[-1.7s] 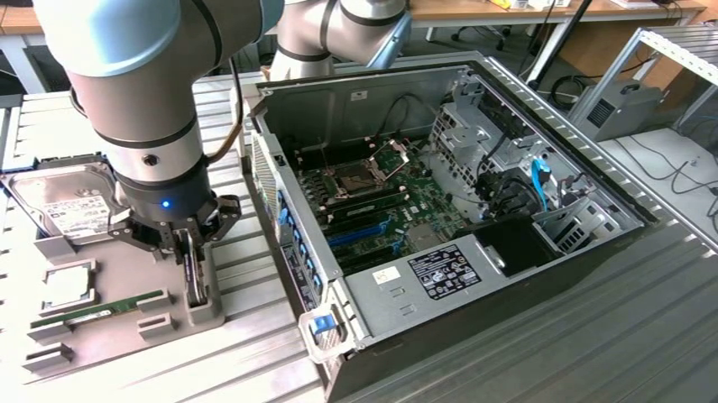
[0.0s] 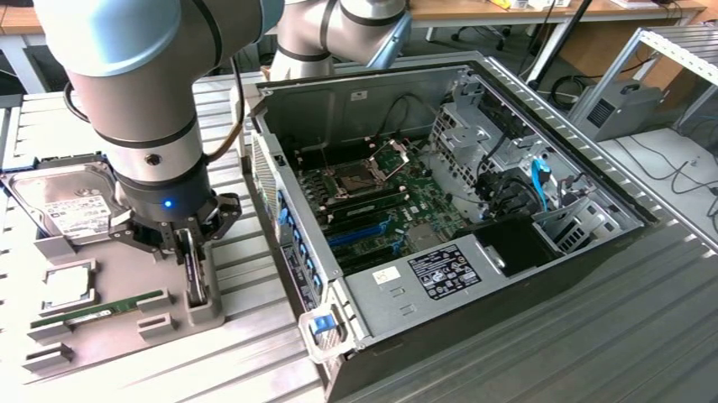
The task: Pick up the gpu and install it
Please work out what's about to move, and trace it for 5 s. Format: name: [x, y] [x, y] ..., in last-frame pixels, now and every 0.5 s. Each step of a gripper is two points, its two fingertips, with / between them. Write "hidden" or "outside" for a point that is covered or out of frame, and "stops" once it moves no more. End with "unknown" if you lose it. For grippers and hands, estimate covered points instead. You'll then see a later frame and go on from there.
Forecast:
graphics card: [193, 264] [192, 262] [191, 260] [191, 259] [189, 253] [187, 247] [183, 238] [180, 230] [175, 218] [170, 204] [165, 190]
gripper: [201, 251]/[186, 255] [201, 251]/[186, 254] [200, 248]/[185, 252] [199, 245]/[184, 248] [197, 241]/[182, 244] [195, 234]/[179, 237] [192, 225]/[175, 228] [189, 216]/[172, 219] [185, 204]/[167, 207] [181, 192]/[162, 195] [177, 180]/[157, 183]

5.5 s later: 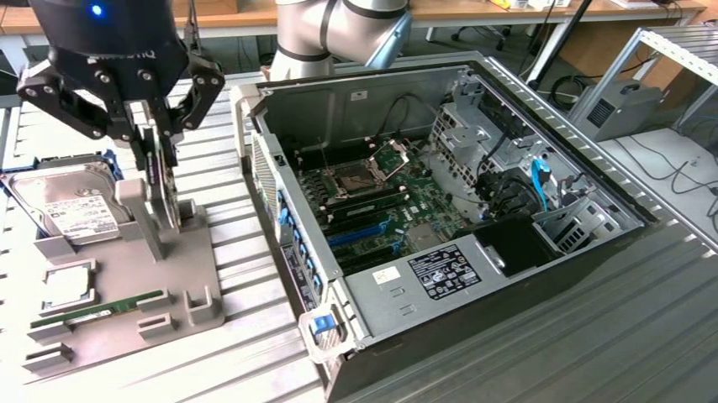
graphics card: [160, 176] [157, 167] [154, 160] [154, 160] [156, 159] [162, 158] [171, 155] [179, 152] [188, 149] [199, 146] [208, 143]
gripper: [170, 159]/[149, 162] [165, 145]/[143, 148] [164, 141]/[142, 144] [164, 141]/[142, 144] [165, 141]/[144, 143] [171, 140]/[150, 143] [179, 138]/[157, 141] [188, 136]/[167, 139] [198, 134]/[177, 137] [208, 131]/[188, 134] [219, 128]/[199, 131]

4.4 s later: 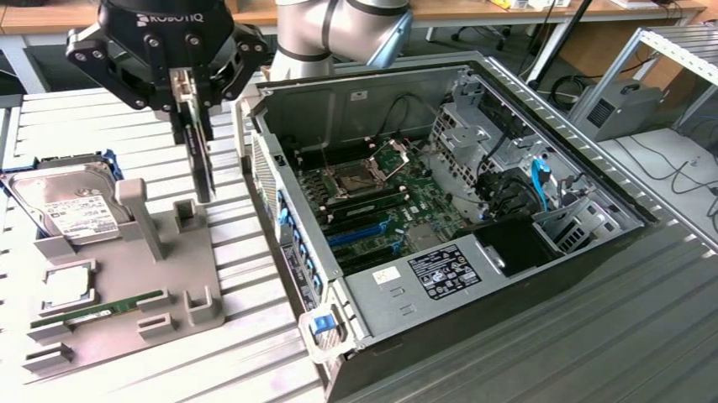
graphics card: [197, 147] [207, 144] [220, 140] [229, 138] [241, 134] [257, 131] [271, 128] [285, 125] [298, 122] [311, 119] [324, 117]
gripper: [205, 132]/[185, 135] [216, 129]/[196, 132] [226, 126]/[206, 129] [235, 124]/[216, 126] [247, 121]/[228, 123] [262, 117]/[244, 120] [277, 115]/[259, 117] [292, 112]/[275, 114] [303, 109]/[286, 112] [316, 107]/[299, 109] [328, 104]/[313, 106]

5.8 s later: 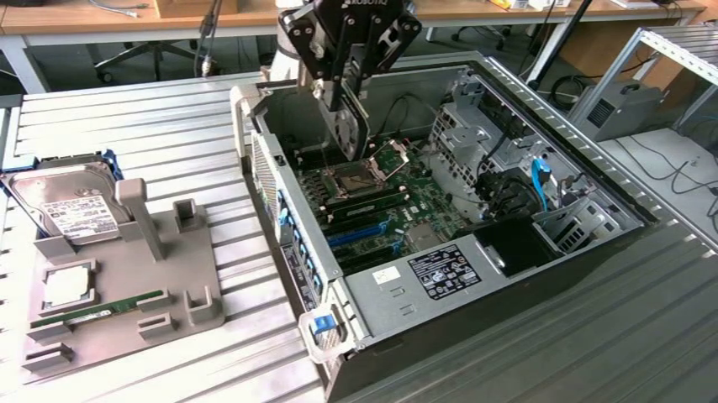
graphics card: [343, 113] [354, 111] [366, 109] [378, 106] [391, 103] [403, 100] [415, 97] [426, 94] [436, 93] [442, 92] [446, 91]
gripper: [348, 100]/[333, 102] [358, 98]/[344, 100] [372, 96]/[357, 98] [385, 93]/[371, 95] [397, 91]/[384, 93] [411, 88]/[398, 90] [423, 86]/[410, 88] [437, 84]/[426, 86] [448, 82]/[437, 84] [454, 81]/[443, 83] [455, 81]/[444, 83]

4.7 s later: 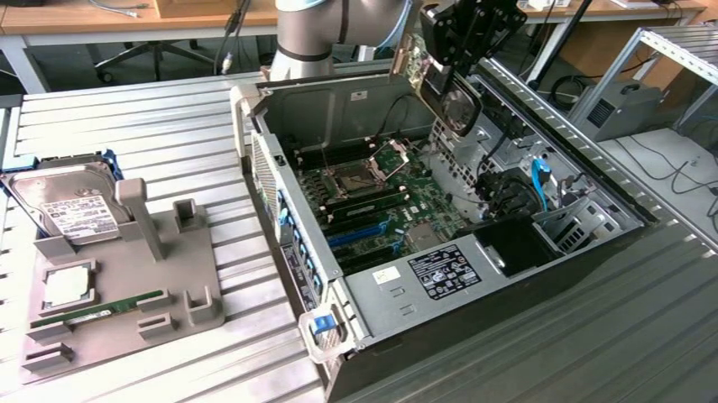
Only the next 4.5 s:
graphics card: [444, 92] [447, 91] [453, 90] [463, 87] [473, 84] [477, 83] stops
gripper: [454, 81]/[443, 83] [457, 81]/[446, 83] [466, 79]/[456, 81] [479, 77]/[468, 79] [486, 76]/[476, 78] [490, 76]/[480, 77] stops

